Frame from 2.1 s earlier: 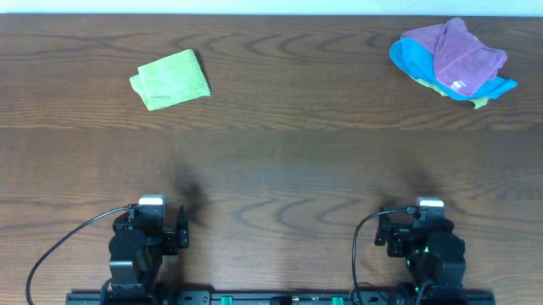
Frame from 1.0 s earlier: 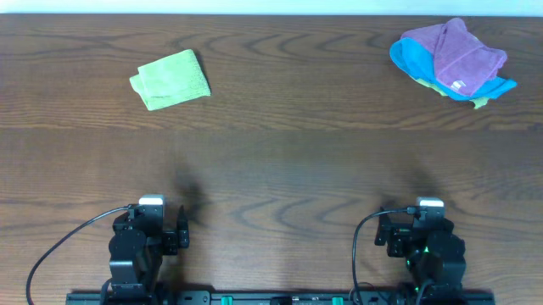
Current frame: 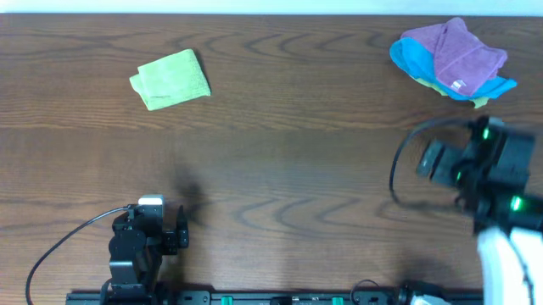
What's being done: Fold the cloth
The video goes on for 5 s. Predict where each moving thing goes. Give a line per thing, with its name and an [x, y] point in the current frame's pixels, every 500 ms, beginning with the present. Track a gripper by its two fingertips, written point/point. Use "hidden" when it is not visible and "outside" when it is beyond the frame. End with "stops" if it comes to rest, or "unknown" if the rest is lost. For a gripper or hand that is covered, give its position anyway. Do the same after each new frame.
purple cloth: [467, 58] [467, 58] [467, 58] [467, 58] [467, 58] [467, 58] [451, 73] [381, 134] [299, 169] [277, 163] [317, 147]
robot's right gripper: [428, 146]/[475, 162] [455, 77]/[499, 95] [446, 57]/[482, 72] [436, 49]/[461, 63] [435, 55]/[449, 64] [438, 60]/[438, 60] [433, 64]/[433, 64] [394, 104]/[394, 104] [286, 143]/[286, 143] [287, 109]/[287, 109] [358, 84]/[399, 75]

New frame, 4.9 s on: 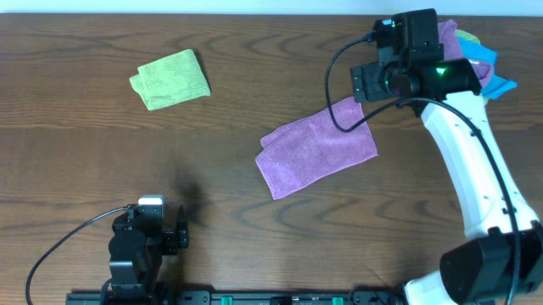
purple cloth: [317, 147] [317, 147] [317, 147] [317, 147] [317, 147] [317, 147] [319, 143] [319, 143] [319, 143] [317, 140] [316, 127]
robot's left gripper: [139, 207]/[181, 208] [158, 206]/[196, 208] [181, 166]/[214, 162] [226, 166]/[246, 145] [256, 189]/[274, 168] [278, 184]/[292, 163] [287, 164]/[287, 164] [288, 167]/[288, 167] [290, 170]/[290, 170] [276, 159]/[276, 159] [269, 110]/[269, 109]
robot's right gripper: [356, 81]/[397, 72] [366, 101]/[405, 99] [373, 142]/[402, 149] [383, 149]/[408, 159] [384, 147]/[407, 159] [383, 146]/[406, 158] [382, 147]/[406, 157] [370, 149]/[390, 159] [358, 138]/[375, 148] [354, 150]/[354, 150] [367, 118]/[367, 118]

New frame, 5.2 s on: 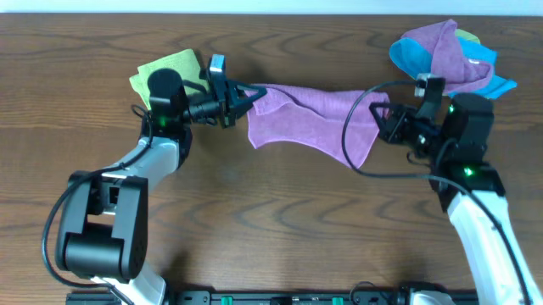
purple cloth: [316, 119] [307, 63] [302, 71] [303, 101] [304, 122] [303, 144] [304, 157] [309, 147] [310, 139] stops
robot's left gripper: [263, 92]/[263, 91] [249, 43]/[250, 42] [245, 54]/[245, 54] [248, 102]/[248, 101] [256, 143]/[256, 142] [243, 180]/[244, 180] [245, 193]/[246, 193] [254, 149]/[254, 149] [252, 129]/[253, 129] [255, 123]/[255, 123] [244, 126]/[255, 121]
robot's right gripper: [371, 104]/[371, 104] [366, 42]/[366, 42] [357, 80]/[357, 80] [360, 112]/[360, 112] [361, 120]/[361, 120] [354, 168]/[354, 168] [357, 198]/[357, 198] [366, 150]/[366, 150] [362, 134]/[362, 134] [360, 130]/[360, 130] [354, 129]/[371, 134]

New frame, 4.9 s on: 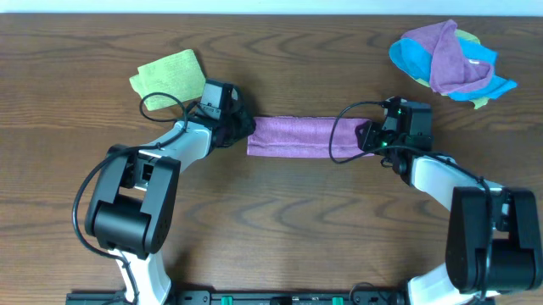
purple cloth: [310, 137] [310, 137] [310, 137] [310, 137] [309, 137] [304, 136] [299, 136] [287, 130] [273, 129] [259, 130] [249, 134]
robot's left gripper: [248, 125]/[255, 122] [237, 116]/[252, 109] [257, 116]/[258, 115] [262, 133]/[263, 133] [262, 133]/[263, 133] [262, 133]/[263, 133] [262, 133]/[263, 132] [262, 132]/[263, 131] [241, 126]/[242, 125] [224, 144]/[224, 143] [222, 140]/[222, 139]
robot's right gripper: [357, 129]/[370, 133] [353, 128]/[376, 137] [360, 137]/[385, 155] [352, 143]/[375, 162] [352, 133]/[363, 142] [351, 138]/[351, 138] [335, 125]/[335, 125] [305, 109]/[305, 109] [284, 112]/[284, 112] [274, 106]/[274, 106] [254, 113]/[254, 113]

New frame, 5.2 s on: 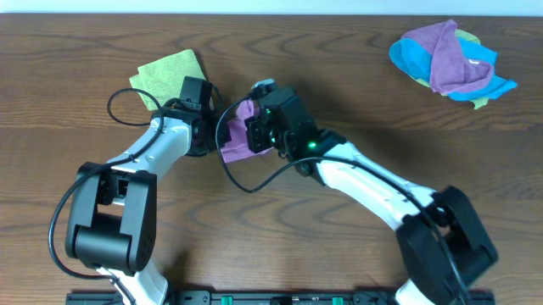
purple cloth: [245, 136] [242, 136] [240, 137] [238, 137] stops
robot's left gripper: [222, 140]/[222, 139] [210, 127]/[210, 127] [193, 123]/[193, 123] [181, 126]/[182, 126] [170, 124]/[171, 123] stops
robot's right gripper: [245, 124]/[245, 124] [237, 123]/[237, 123] [233, 131]/[233, 131] [215, 143]/[227, 137] [206, 144]/[225, 134] [209, 140]/[230, 131] [228, 135]/[250, 128] [225, 133]/[244, 127] [216, 127]/[234, 123] [208, 120]/[223, 118] [208, 128]/[222, 127]

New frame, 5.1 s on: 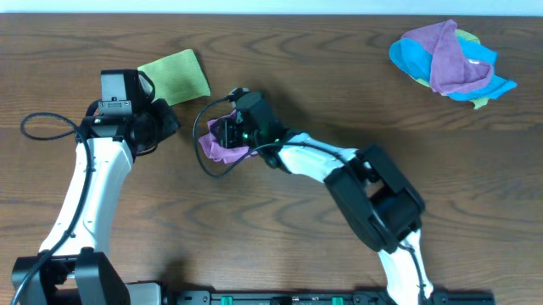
purple cloth: [234, 136] [237, 135] [239, 134] [239, 134] [239, 134] [240, 133] [240, 133] [243, 129] [243, 116] [238, 90] [236, 75]
robot's left gripper: [170, 122]/[172, 121] [166, 132]/[196, 112] [181, 153]/[206, 129] [208, 169]/[225, 142] [222, 177]/[237, 146] [225, 175]/[239, 145] [227, 170]/[240, 142] [234, 157]/[241, 139] [238, 147]/[239, 146] [246, 112]/[247, 112] [208, 39]/[208, 38]
robot's right gripper: [213, 127]/[226, 126] [240, 126]/[264, 125] [296, 133]/[336, 124] [350, 195]/[391, 194] [352, 198]/[393, 199] stops

